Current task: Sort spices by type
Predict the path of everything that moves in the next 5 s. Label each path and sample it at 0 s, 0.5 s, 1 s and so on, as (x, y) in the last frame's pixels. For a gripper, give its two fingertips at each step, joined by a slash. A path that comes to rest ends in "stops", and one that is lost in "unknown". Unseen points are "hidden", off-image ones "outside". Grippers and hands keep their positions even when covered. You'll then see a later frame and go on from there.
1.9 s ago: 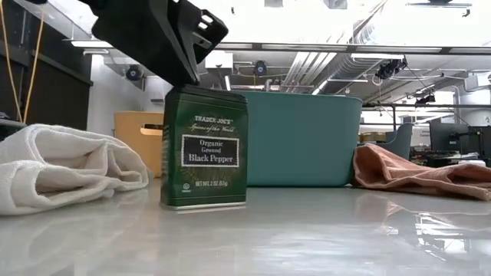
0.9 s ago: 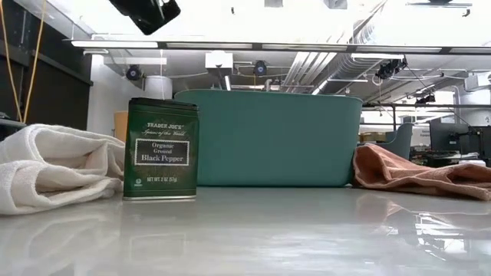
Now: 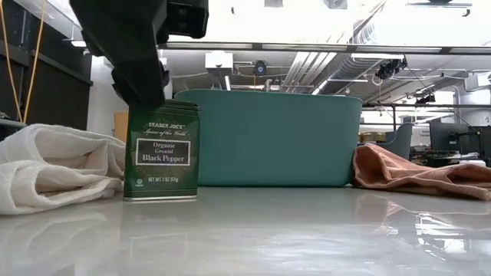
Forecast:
green black pepper tin: (162, 150) (183, 128) (205, 107) (226, 86) hidden hidden hidden hidden hidden hidden hidden
robot's left gripper: (164, 137)/(160, 113) (172, 139)/(169, 132) (248, 13)/(248, 3) (226, 79)/(234, 76) (211, 126)/(222, 122) (208, 130)/(224, 125) (226, 108)/(241, 101) (202, 120)/(202, 120) (204, 138)/(204, 138) (228, 136)/(228, 136) (221, 135)/(221, 135)
robot's right gripper: outside outside outside outside outside outside outside outside (376, 1)/(376, 1) stops

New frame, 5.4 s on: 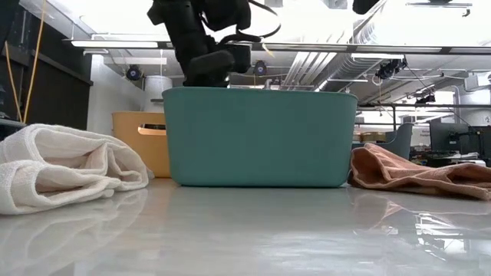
green black pepper tin: hidden hidden hidden hidden hidden hidden hidden (222, 64) (226, 63) (230, 56) (234, 43)
teal plastic bin: (259, 137) (254, 137) (244, 136) (239, 136) stops
robot's left gripper: (225, 133)/(225, 133) (229, 126)/(216, 133) (234, 152)/(207, 164) (233, 165)/(203, 173) (230, 181)/(198, 187) (237, 147)/(220, 151) (229, 88)/(225, 86) (215, 78)/(210, 75) (221, 75)/(217, 74) (221, 73)/(218, 74) (229, 45)/(228, 44)
robot's right gripper: (360, 12)/(360, 12) (373, 14)/(373, 14) (358, 16)/(358, 16) (339, 29)/(339, 29) (330, 30)/(330, 30) (328, 32)/(328, 32) (305, 33)/(305, 33) (256, 33)/(275, 48) (236, 31)/(258, 53) (234, 36)/(256, 56) (225, 25)/(244, 48)

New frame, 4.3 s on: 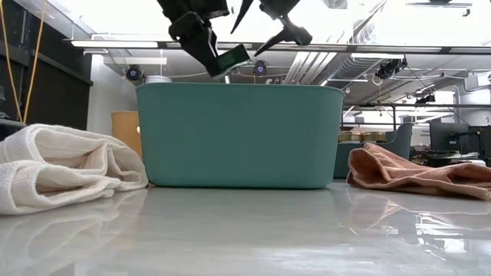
green black pepper tin: (229, 61) (233, 48) (237, 35) (257, 37) (282, 46) hidden hidden hidden hidden hidden hidden
robot's left gripper: (222, 74)/(219, 74) (227, 50)/(226, 49) (228, 47)/(227, 47) (223, 51)/(223, 52) (194, 75)/(195, 64) (173, 53)/(178, 31) (170, 55)/(175, 34) stops
robot's right gripper: (232, 33)/(254, 55) (228, 30)/(249, 51) (227, 28)/(241, 44) (242, 38)/(250, 46) (270, 45)/(280, 52) (250, 81)/(263, 87) (256, 124)/(269, 127) (271, 137)/(284, 137) (271, 141)/(285, 142) (264, 140)/(282, 141) (273, 141)/(292, 142)

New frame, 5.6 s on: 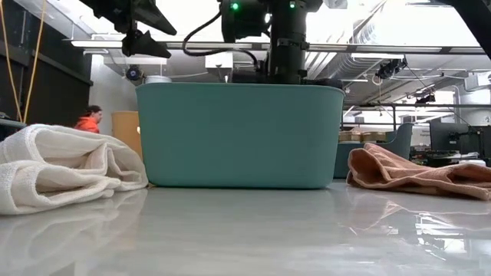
robot's left gripper: (170, 57)/(176, 37) (170, 57)/(176, 37) (172, 33)/(175, 8) outside outside (145, 12)/(145, 12) (136, 33)/(136, 33) (137, 54)/(137, 54) stops
robot's right gripper: (273, 136)/(292, 137) (268, 120)/(286, 122) (264, 69)/(278, 70) (282, 72)/(292, 70) (365, 65)/(365, 65) (358, 34)/(358, 34) (357, 23)/(357, 23) (388, 30)/(388, 30) (382, 29)/(382, 29) (386, 75)/(386, 75) (387, 77)/(387, 77)

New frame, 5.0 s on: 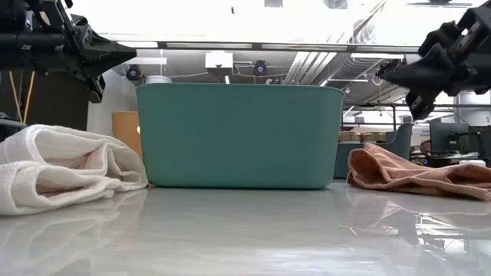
robot's left gripper: (137, 55)/(137, 55) (128, 44)/(128, 43) (127, 64)/(127, 64) stops
robot's right gripper: (387, 77)/(387, 77) (388, 66)/(388, 66) stops

